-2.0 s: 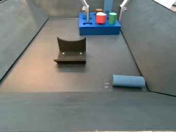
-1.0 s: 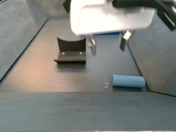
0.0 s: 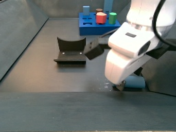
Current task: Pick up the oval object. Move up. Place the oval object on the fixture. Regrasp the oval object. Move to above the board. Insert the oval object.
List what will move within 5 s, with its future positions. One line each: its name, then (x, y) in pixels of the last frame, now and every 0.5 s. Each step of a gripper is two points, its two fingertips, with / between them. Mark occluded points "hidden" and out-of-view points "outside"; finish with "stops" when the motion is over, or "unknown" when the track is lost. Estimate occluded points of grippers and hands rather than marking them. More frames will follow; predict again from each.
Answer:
light blue oval peg: (129, 82) (129, 81) (131, 80) (132, 80) (132, 80) (133, 77) (136, 72) (138, 68) (140, 62) (142, 55) (146, 45)
gripper: (121, 87)/(135, 75) (127, 88)/(138, 75) (120, 85)/(132, 73) (124, 82)/(130, 76) (123, 82)/(129, 76) (124, 80)/(130, 74) (126, 74)/(133, 69) (127, 70)/(133, 65) (129, 65)/(135, 59) (131, 58)/(138, 53) (135, 50)/(142, 44)

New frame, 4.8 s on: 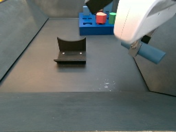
light blue oval peg: (144, 50) (149, 38) (124, 15) (106, 6) (90, 1) (80, 5) (72, 10) (71, 10) (71, 27) (71, 44) (70, 47)
gripper: (133, 53)/(140, 48) (138, 43)/(145, 38) (113, 18)/(123, 17) (94, 1)/(105, 2) outside (74, 11)/(84, 13) (67, 12)/(77, 13) (65, 12)/(76, 12) (67, 27)/(77, 27) (67, 43)/(76, 43) (60, 41)/(80, 41)

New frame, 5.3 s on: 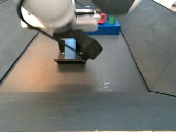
gripper: (58, 33)/(79, 33) (56, 18)/(79, 17) (58, 4)/(80, 2) (57, 5)/(80, 3) (57, 6)/(80, 3) (57, 5)/(81, 3) (57, 4)/(82, 3) (57, 4)/(82, 2) (61, 23)/(83, 21) (62, 37)/(83, 35) (62, 45)/(82, 43)

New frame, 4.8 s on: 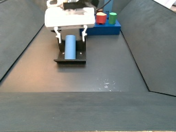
light blue oval peg: (70, 47) (70, 47) (72, 42) (72, 28) (73, 11) (74, 1) hidden hidden hidden hidden hidden
gripper: (63, 44)/(82, 42) (62, 45)/(82, 43) (68, 41)/(77, 41) (68, 25)/(78, 25) (68, 4)/(79, 5) outside outside outside outside outside outside

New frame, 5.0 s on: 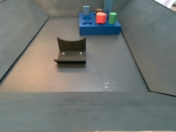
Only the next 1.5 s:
gripper: outside outside outside (94, 3)/(100, 3)

